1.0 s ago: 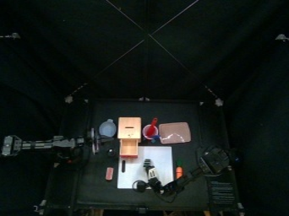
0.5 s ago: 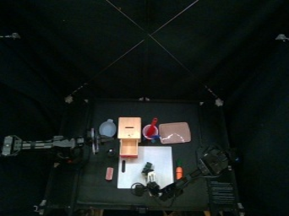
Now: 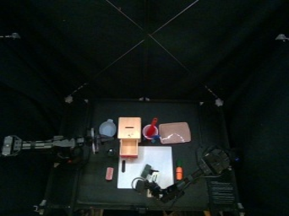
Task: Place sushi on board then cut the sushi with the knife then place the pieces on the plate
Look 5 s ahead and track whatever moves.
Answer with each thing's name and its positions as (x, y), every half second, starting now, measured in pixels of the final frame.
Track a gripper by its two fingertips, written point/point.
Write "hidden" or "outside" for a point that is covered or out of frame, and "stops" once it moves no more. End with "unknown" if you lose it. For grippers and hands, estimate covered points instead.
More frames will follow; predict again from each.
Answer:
robot's left gripper: (113, 138)/(113, 140) (113, 138)/(113, 140) (114, 137)/(114, 139) (113, 136)/(114, 138) (113, 134)/(113, 136) (113, 133)/(113, 135) (113, 132)/(113, 134) (112, 129)/(112, 131) stops
robot's right gripper: (145, 180)/(149, 169) (144, 173)/(152, 166) (141, 171)/(150, 167) (147, 175)/(148, 164) (148, 173)/(143, 164) (148, 175)/(142, 168) (153, 171)/(146, 167) (149, 173)/(142, 169) (147, 175)/(140, 172) (148, 176)/(140, 173) (145, 172)/(137, 165)

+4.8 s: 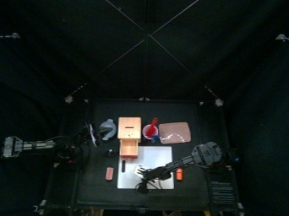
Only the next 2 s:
robot's right gripper: (147, 174)/(138, 171) (149, 169)/(144, 160) (155, 156)/(153, 146) (157, 127)/(160, 118) (153, 123)/(156, 115)

